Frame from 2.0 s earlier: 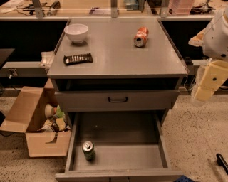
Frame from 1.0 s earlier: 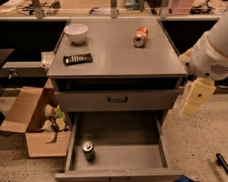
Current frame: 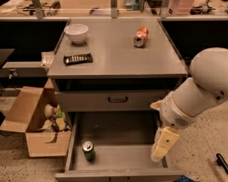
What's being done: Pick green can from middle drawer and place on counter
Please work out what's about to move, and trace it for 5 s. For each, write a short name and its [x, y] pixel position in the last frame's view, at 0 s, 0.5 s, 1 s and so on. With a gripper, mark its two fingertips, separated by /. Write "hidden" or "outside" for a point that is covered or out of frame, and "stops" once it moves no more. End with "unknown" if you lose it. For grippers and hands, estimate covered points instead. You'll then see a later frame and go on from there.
robot gripper: [155, 160]/[150, 106] [148, 161]/[144, 114] [140, 170]/[138, 128] [135, 168]/[135, 128] [129, 165]/[130, 128] [120, 163]/[120, 127] [104, 161]/[104, 125] [102, 162]/[102, 125] [98, 162]/[96, 126] [93, 163]/[91, 129] [89, 160]/[86, 135]

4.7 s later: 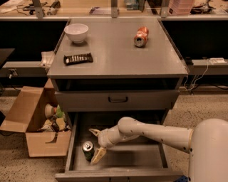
green can: [89, 151] [88, 150] [88, 148] [89, 146] [92, 143] [95, 138] [96, 128] [98, 116] [101, 106] [106, 92] [112, 78]
robot gripper: [92, 164]/[89, 130] [87, 158]/[85, 137] [85, 156]/[83, 139] [85, 154]/[85, 137] [89, 152]/[88, 134] [91, 148]/[90, 129] [91, 138]/[92, 119] [92, 125]/[94, 106] [95, 115]/[97, 95] [99, 101]/[102, 81] [105, 86]/[110, 66]

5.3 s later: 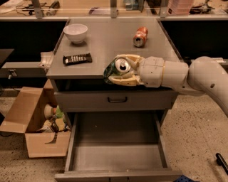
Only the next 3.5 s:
green can: [117, 71] [118, 66] [121, 54] [122, 47] [121, 47] [121, 49] stops
robot gripper: [109, 78]/[115, 58] [110, 72]/[117, 54] [113, 58]/[121, 42] [114, 49]/[121, 35] [114, 49]/[119, 36] [114, 51]/[118, 39] stops

